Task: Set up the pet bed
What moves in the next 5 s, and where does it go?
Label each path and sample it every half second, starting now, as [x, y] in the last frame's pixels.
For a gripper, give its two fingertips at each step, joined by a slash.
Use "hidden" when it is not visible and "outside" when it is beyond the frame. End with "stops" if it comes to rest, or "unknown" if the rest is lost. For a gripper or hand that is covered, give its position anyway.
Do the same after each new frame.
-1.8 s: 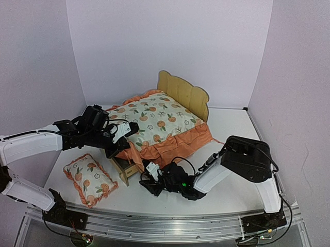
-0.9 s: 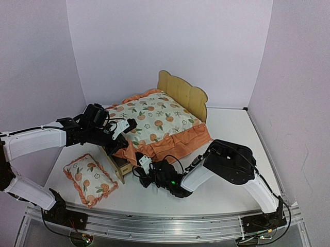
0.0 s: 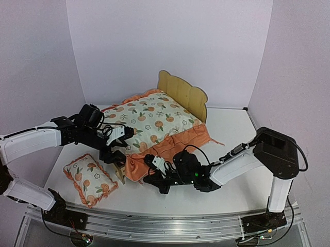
robot's left gripper: [126, 146]/[128, 160] [132, 154]/[129, 173] [135, 159]/[135, 159] [129, 143]/[129, 143] [130, 143]/[130, 143] [130, 145]/[130, 145] [124, 145]/[125, 146] [121, 139]/[124, 154] [133, 171]/[132, 183] [140, 169]/[139, 181] [137, 181]/[136, 191]
robot's right gripper: [144, 180]/[144, 180] [146, 184]/[146, 184] [145, 174]/[147, 172] [153, 178]/[158, 174] [138, 186]/[144, 179] [131, 180]/[136, 175] [140, 180]/[141, 180] [142, 180]/[142, 180] [143, 181]/[143, 181] [146, 184]/[146, 184] [142, 180]/[142, 180]

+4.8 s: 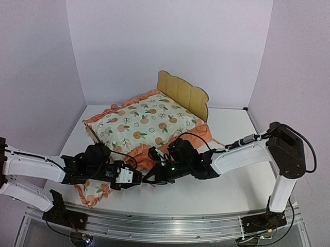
robot's left gripper: [140, 174]/[139, 184] [138, 180]/[138, 187] [141, 179]/[141, 185] [142, 180]/[142, 180] [138, 184]/[138, 184] [142, 183]/[142, 192] [143, 182]/[143, 186] [143, 183]/[143, 183] [141, 183]/[141, 183] [137, 186]/[137, 187] [133, 178]/[133, 189]
robot's right gripper: [143, 181]/[143, 181] [143, 181]/[143, 181] [143, 181]/[144, 181] [143, 180]/[143, 180] [150, 188]/[150, 188] [145, 183]/[145, 184] [143, 182]/[144, 182] [143, 183]/[145, 184] [149, 192]/[149, 192] [149, 188]/[149, 188] [148, 187]/[148, 187]

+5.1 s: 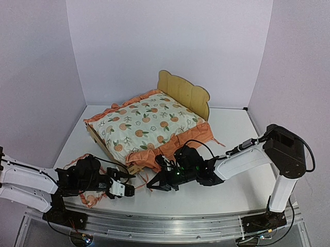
robot's left gripper: [134, 177]/[133, 189] [133, 181]/[129, 199] [139, 176]/[136, 191] [146, 176]/[145, 183] [146, 173]/[146, 173] [138, 174]/[138, 174] [129, 177]/[129, 177] [125, 173]/[125, 173] [125, 174]/[125, 174] [123, 174]/[123, 174] [121, 176]/[121, 176]
robot's right gripper: [148, 187]/[148, 187] [149, 188]/[149, 188] [145, 185]/[145, 185] [144, 185]/[144, 185] [144, 182]/[147, 183] [145, 173]/[149, 173] [134, 175]/[139, 175] [133, 174]/[139, 175] [128, 172]/[135, 172] [127, 167]/[132, 167] [131, 168]/[131, 168]

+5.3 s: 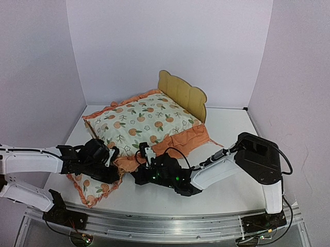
wooden pet bed frame: [151, 125] [151, 125] [151, 125] [151, 125] [151, 125] [152, 125] [154, 126] [156, 127] stops
large orange-print mattress with ruffles: [146, 127] [147, 127] [147, 127] [147, 127] [147, 127] [148, 127] [151, 127] [153, 127] stops
robot's left gripper: [118, 178]/[118, 178] [118, 176]/[118, 176] [118, 174]/[118, 174] [118, 173]/[118, 173] [117, 172]/[117, 172] [118, 172]/[118, 172] [125, 175]/[125, 175] [131, 176]/[131, 176] [134, 177]/[134, 177] stops
robot's right gripper: [129, 169]/[129, 169] [129, 172]/[129, 172] [131, 171]/[134, 171] [127, 164]/[132, 165] [130, 167]/[130, 167] [127, 170]/[127, 170] [126, 171]/[126, 171] [129, 168]/[130, 168] [140, 171]/[144, 170] [149, 170]/[153, 170] [142, 166]/[147, 166]

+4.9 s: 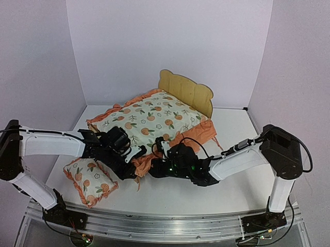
robot's right gripper: [144, 166]/[147, 165] [140, 164]/[144, 164] [137, 169]/[141, 170] [140, 171]/[140, 171] [140, 168]/[142, 168] [136, 167]/[140, 167] [136, 170]/[136, 170] [140, 167]/[140, 167] [136, 164]/[136, 164] [137, 165]/[137, 165] [138, 166]/[140, 166]

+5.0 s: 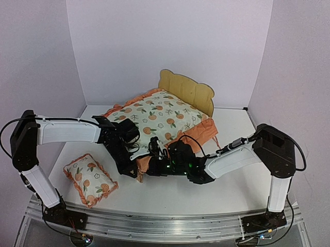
robot's left gripper: [136, 176]/[136, 176] [141, 176]/[141, 176] [142, 176]/[142, 176] [142, 176]/[142, 176] [143, 176]/[143, 176] [143, 176]/[143, 176] [143, 159]/[144, 168] [165, 155]/[165, 168] [154, 163]/[154, 163] [154, 163]/[154, 163] [151, 159]/[151, 165]
robot's right gripper: [138, 166]/[140, 166] [144, 167]/[148, 168] [150, 169]/[156, 170] [149, 171]/[152, 172] [148, 171]/[150, 171] [148, 172]/[148, 173] [159, 174]/[159, 174] [162, 173]/[162, 173] [163, 171]/[163, 171] [166, 169]/[166, 169] [162, 173]/[162, 173]

